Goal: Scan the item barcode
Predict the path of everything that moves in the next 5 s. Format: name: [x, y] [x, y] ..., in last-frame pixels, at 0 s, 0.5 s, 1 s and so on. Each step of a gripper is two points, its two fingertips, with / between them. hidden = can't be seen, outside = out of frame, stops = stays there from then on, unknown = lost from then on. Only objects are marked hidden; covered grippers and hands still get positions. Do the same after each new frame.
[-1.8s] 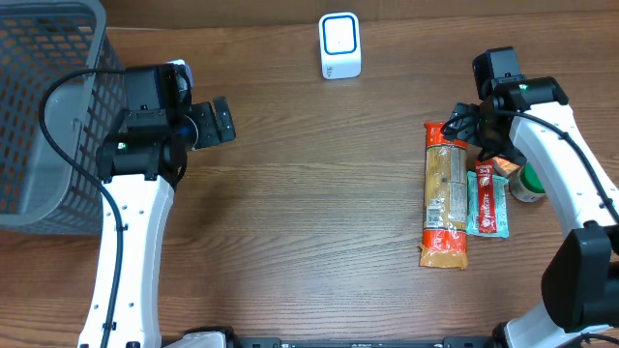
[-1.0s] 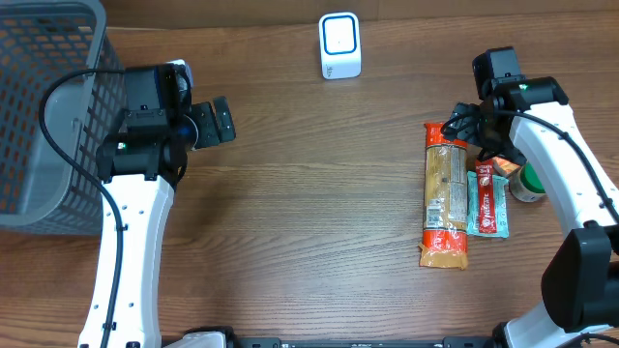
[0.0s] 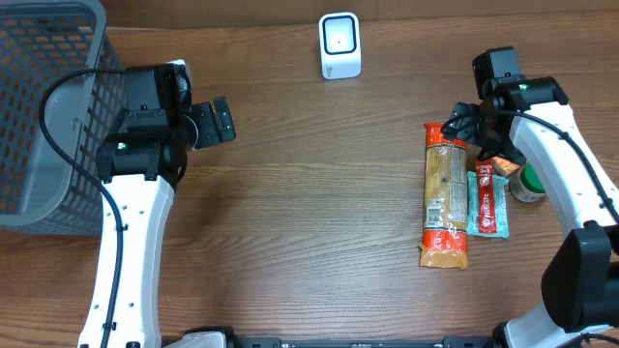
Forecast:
right gripper: [446, 131]/[483, 157] [474, 130]/[515, 164] [504, 150]/[542, 196] [535, 200]/[559, 265] [562, 242]/[574, 321] [571, 253]/[577, 329] outside [568, 181]/[609, 183] [501, 185]/[560, 180] [471, 193]/[529, 189] [467, 194]/[523, 191]

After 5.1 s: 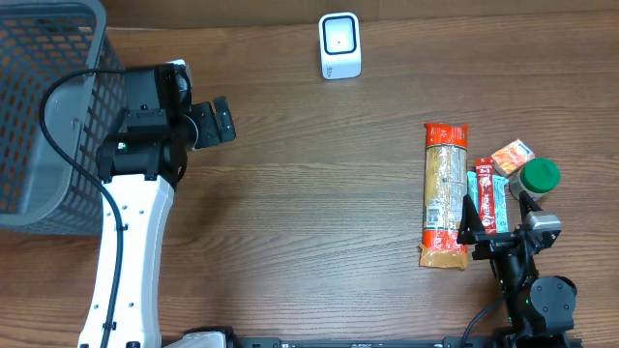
left gripper: [151, 104]/[221, 99] [151, 104]/[221, 99] [151, 104]/[221, 99] [108, 140]/[191, 132] [120, 181]/[198, 172] [127, 200]/[205, 195] [148, 193]/[217, 192] [171, 193]/[231, 190] [177, 198]/[237, 195] [184, 202]/[243, 200] [184, 202]/[243, 200]

